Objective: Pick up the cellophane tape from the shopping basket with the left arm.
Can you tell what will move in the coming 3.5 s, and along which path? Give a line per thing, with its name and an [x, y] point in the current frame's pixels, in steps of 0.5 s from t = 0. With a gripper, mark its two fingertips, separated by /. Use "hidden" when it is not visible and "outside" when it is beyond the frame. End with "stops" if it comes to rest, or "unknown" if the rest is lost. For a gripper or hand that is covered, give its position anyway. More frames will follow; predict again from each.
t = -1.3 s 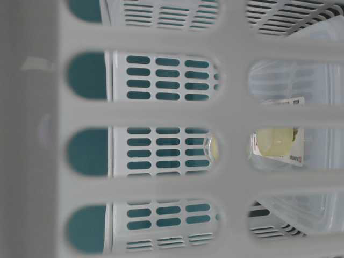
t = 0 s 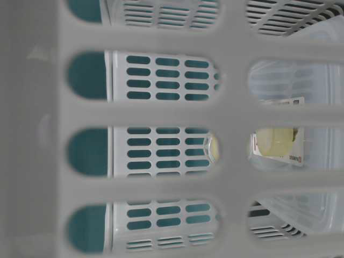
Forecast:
black robot gripper: outside outside outside [222, 136]/[208, 134] [287, 139]/[268, 137] [300, 134]/[288, 133] [239, 133]/[231, 132] outside

